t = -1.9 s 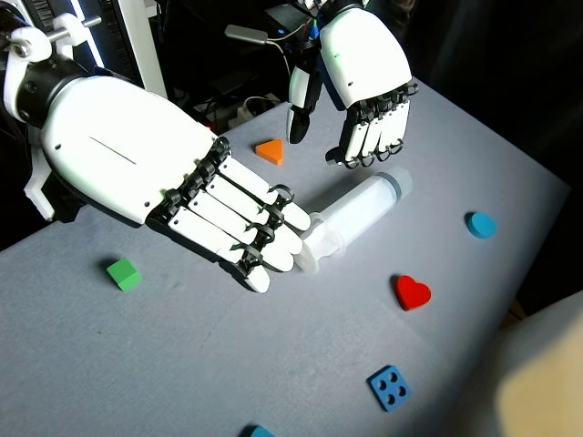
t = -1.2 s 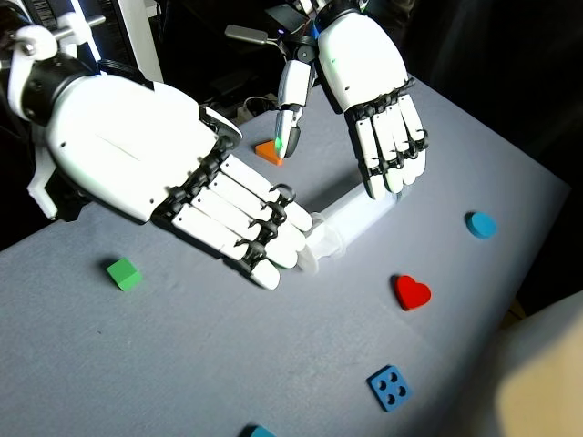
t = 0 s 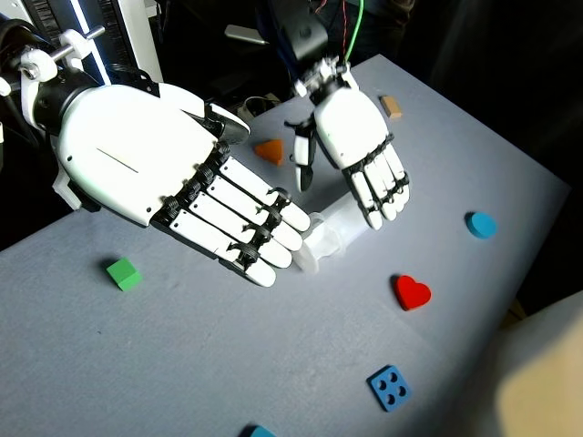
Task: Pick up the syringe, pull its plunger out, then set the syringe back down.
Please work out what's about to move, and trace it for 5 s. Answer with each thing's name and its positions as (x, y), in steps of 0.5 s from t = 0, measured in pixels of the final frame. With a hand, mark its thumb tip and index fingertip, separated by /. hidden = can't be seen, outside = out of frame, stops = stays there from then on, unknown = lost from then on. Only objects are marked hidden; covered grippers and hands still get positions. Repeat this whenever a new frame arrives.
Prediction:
large translucent plastic syringe: (353, 219) (353, 219) (353, 219) (353, 219) (350, 218) (339, 214) (331, 212) (335, 207) (336, 206) stops
left robot hand: (248, 133)/(308, 226) (250, 134)/(310, 230) (248, 140)/(301, 240) (250, 143)/(301, 238) (251, 146)/(301, 243) (255, 143)/(303, 243) (250, 152)/(304, 246) (224, 169)/(306, 222) (231, 173)/(312, 224) (246, 182)/(320, 248) (266, 195)/(342, 264)
right robot hand: (303, 190)/(376, 228) (311, 205)/(383, 240) (312, 220)/(379, 255) (319, 221)/(388, 254) (317, 219)/(374, 253) (308, 219)/(355, 245) (297, 213)/(335, 250) (298, 200)/(337, 251) (295, 198)/(331, 254) (299, 198)/(337, 256) (304, 198)/(345, 255)

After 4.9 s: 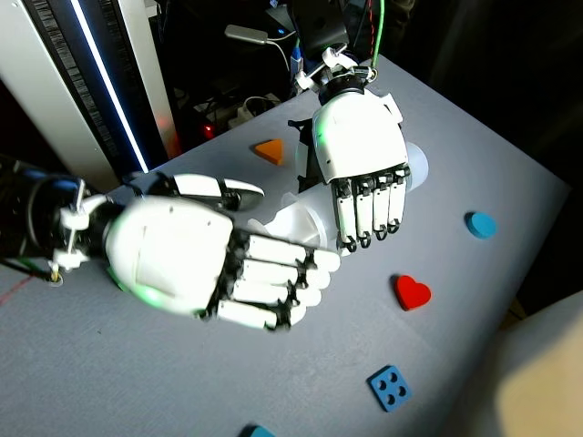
large translucent plastic syringe: (340, 206) (341, 206) (343, 206) (345, 205) (348, 204) (349, 202) (344, 204) (337, 207) (330, 209) (323, 219) (315, 229)
left robot hand: (263, 194)/(340, 263) (277, 200)/(348, 270) (291, 206)/(357, 277) (296, 206)/(364, 277) (296, 207)/(357, 260) (293, 207)/(349, 253) (284, 211)/(337, 255) (274, 216)/(325, 257) (264, 221)/(312, 260) (251, 239)/(300, 280) (238, 257)/(287, 300)
right robot hand: (303, 198)/(344, 255) (306, 198)/(346, 256) (308, 198)/(348, 257) (311, 199)/(352, 257) (312, 199)/(353, 256) (312, 199)/(351, 255) (308, 199)/(348, 257) (303, 200)/(344, 260) (299, 201)/(341, 263) (303, 201)/(349, 262) (308, 200)/(357, 262)

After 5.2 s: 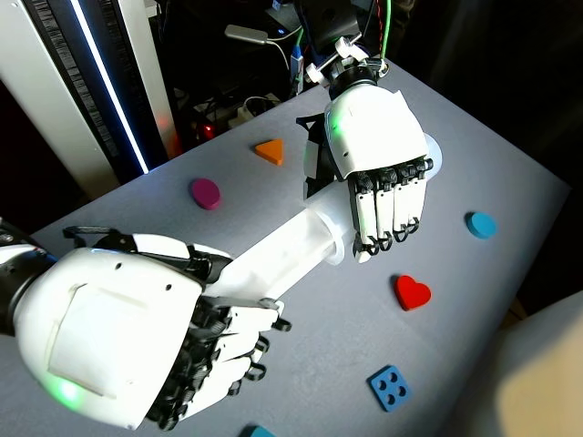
large translucent plastic syringe: (312, 233) (313, 234) (314, 236) (315, 235) (315, 235) (317, 236) (314, 236) (311, 242) (307, 250) (303, 259) (300, 262)
left robot hand: (232, 264)/(281, 308) (226, 270)/(276, 317) (220, 276)/(271, 326) (220, 277)/(270, 327) (221, 275)/(278, 334) (232, 258)/(326, 385) (235, 212)/(319, 363) (235, 189)/(315, 341) (231, 181)/(312, 318) (227, 173)/(310, 296) (227, 169)/(310, 286)
right robot hand: (310, 200)/(361, 261) (312, 200)/(364, 260) (314, 199)/(368, 259) (316, 199)/(371, 259) (317, 199)/(371, 259) (319, 198)/(373, 256) (315, 202)/(362, 259) (311, 211)/(352, 265) (307, 224)/(342, 274) (302, 236)/(332, 283) (300, 240)/(327, 285)

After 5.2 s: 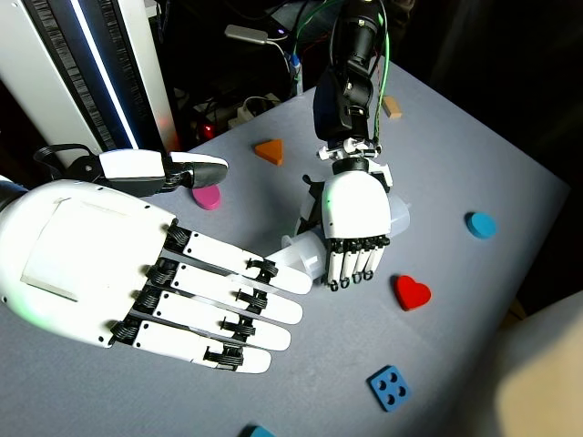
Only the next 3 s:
large translucent plastic syringe: (300, 262) (281, 277) stops
left robot hand: (228, 168)/(312, 286) (229, 168)/(313, 285) (228, 173)/(312, 290) (228, 181)/(302, 290) (228, 188)/(292, 290) (223, 222)/(245, 278) (224, 237)/(230, 267)
right robot hand: (300, 239)/(327, 284) (272, 250)/(330, 308) (261, 244)/(334, 317) (286, 237)/(365, 292) (311, 230)/(395, 268) (346, 217)/(374, 218) (365, 212)/(377, 193)

